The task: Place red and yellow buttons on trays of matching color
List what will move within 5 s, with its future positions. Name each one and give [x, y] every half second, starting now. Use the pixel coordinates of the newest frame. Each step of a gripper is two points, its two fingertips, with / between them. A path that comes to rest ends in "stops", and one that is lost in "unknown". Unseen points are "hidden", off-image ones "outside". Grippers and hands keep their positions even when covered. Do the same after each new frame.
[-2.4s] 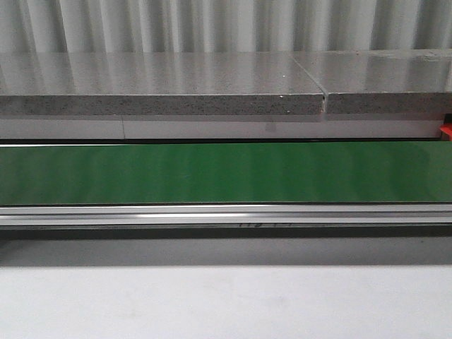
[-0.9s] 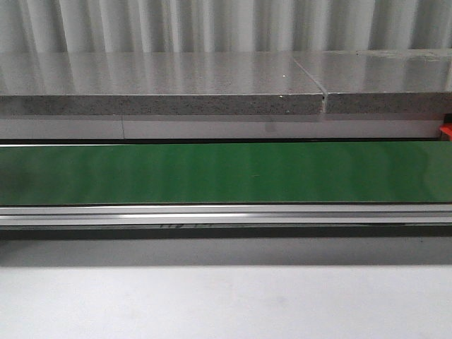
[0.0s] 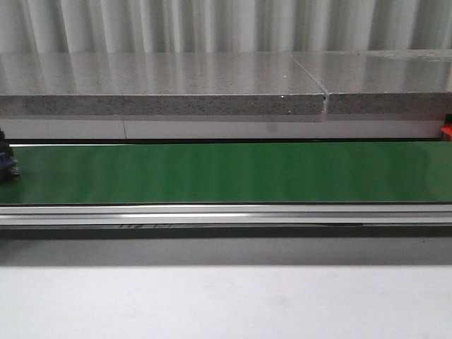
red push button: [6, 158] [21, 153] [35, 148] [56, 146] [80, 145] [102, 145] [126, 145] [149, 145] [171, 145] [195, 144] [218, 144]

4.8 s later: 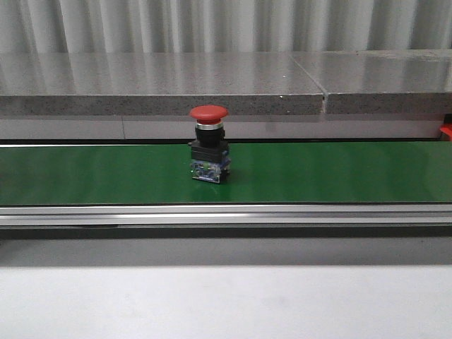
red push button: [210, 144] [230, 144] [254, 144] [277, 144] [299, 143] [325, 143] [342, 145] [444, 21] hidden hidden hidden
yellow push button: hidden [5, 161] [12, 148] [29, 147] [50, 147] [76, 146] [97, 145] [120, 145] [146, 145] [163, 145] [183, 145]
robot's right gripper: outside outside outside outside [417, 89]/outside [328, 132]/[367, 127] [330, 136]/[353, 133] [446, 10]/outside outside outside outside

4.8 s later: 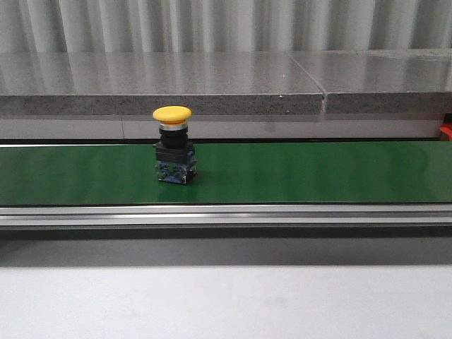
yellow push button: [174, 145] [196, 145] [214, 145] [235, 145] [262, 144] [285, 144] [303, 148] [407, 67] hidden hidden hidden
robot's right gripper: outside outside outside outside [398, 93]/[436, 92] [305, 138]/[339, 130] [290, 151]/[309, 147] [372, 66]/[395, 66] outside stops

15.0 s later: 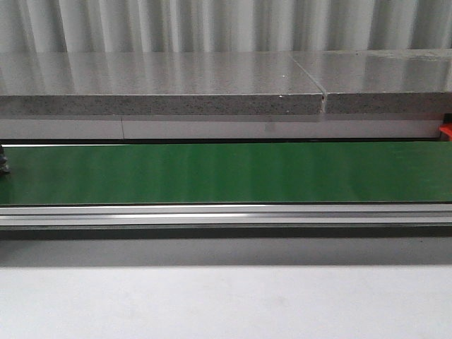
red push button with yellow tab: [3, 160] [7, 145] [27, 144] [47, 142] [70, 142] [91, 142] [110, 142] [131, 142] [152, 141] [175, 141] [199, 141]

